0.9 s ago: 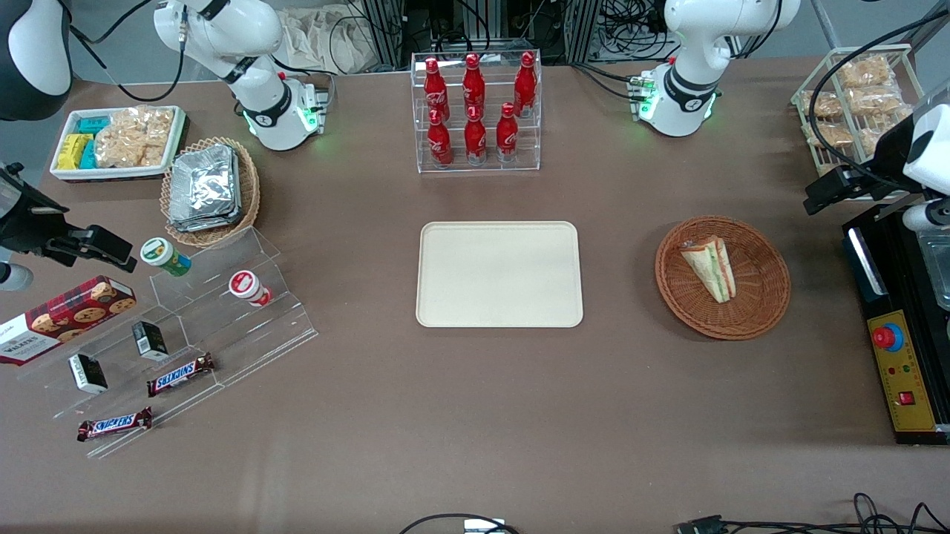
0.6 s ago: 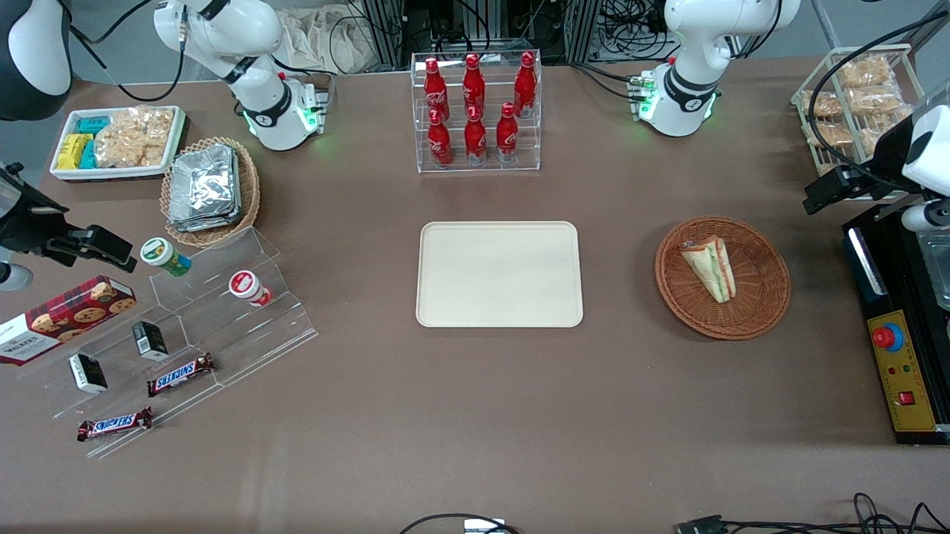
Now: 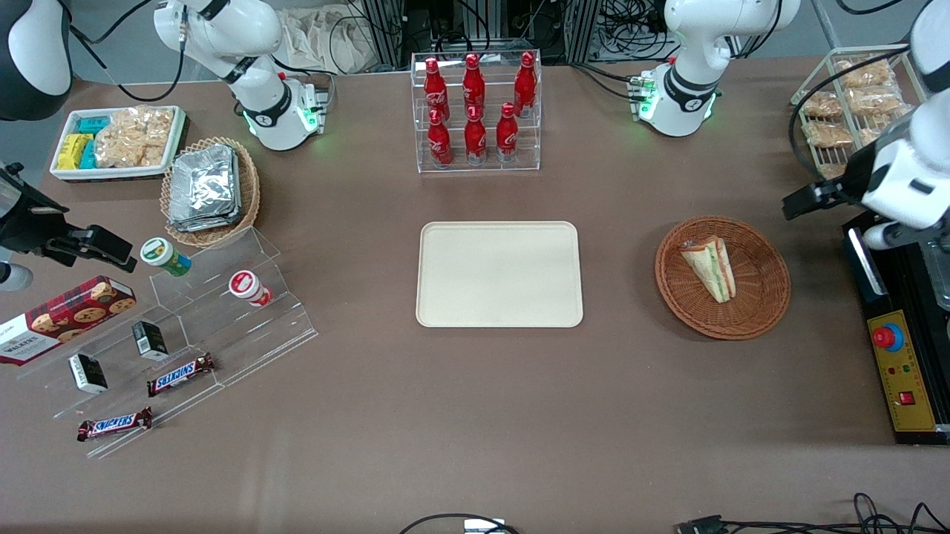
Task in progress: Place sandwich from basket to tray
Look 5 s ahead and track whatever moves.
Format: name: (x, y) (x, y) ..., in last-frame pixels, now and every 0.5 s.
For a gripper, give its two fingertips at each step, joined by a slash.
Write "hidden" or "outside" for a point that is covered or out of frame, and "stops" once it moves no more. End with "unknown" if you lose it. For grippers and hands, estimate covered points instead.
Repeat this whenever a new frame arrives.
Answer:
wrapped triangular sandwich: (711, 267) (711, 267) (711, 267) (711, 268) (711, 268) (719, 260) (780, 219) (774, 214) (700, 234) (625, 254) (563, 271)
gripper: (787, 216)/(842, 201) (730, 254)/(769, 233) (707, 261)/(741, 240) (695, 263)/(727, 244) (700, 260)/(717, 249) (713, 249)/(721, 245) (777, 201)/(785, 197) (772, 191)/(781, 189) (618, 187)/(627, 185) (567, 215)/(575, 214) (560, 252)/(567, 252)

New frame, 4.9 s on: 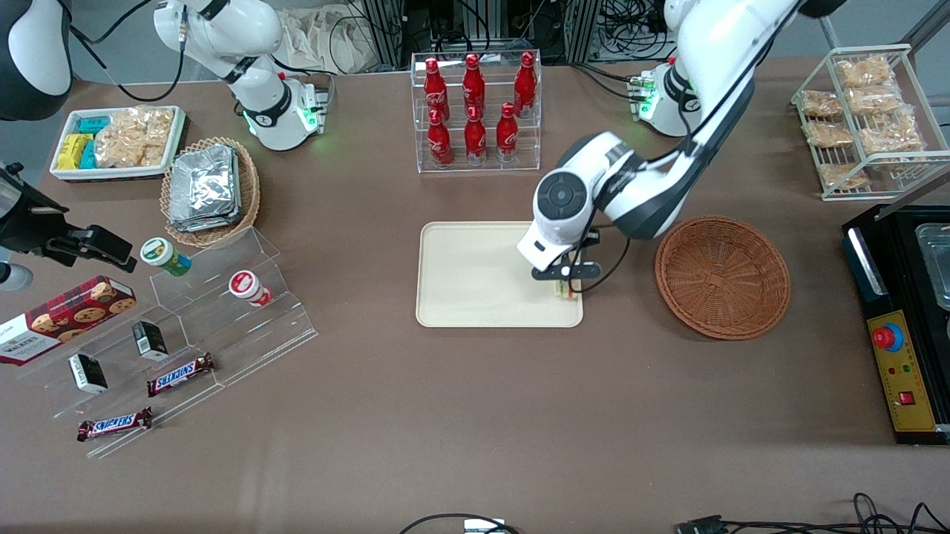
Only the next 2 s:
gripper: (563, 247)/(570, 247) (554, 260)/(561, 260) (549, 260)/(563, 260) (541, 263)/(581, 260) (590, 244)/(641, 235)

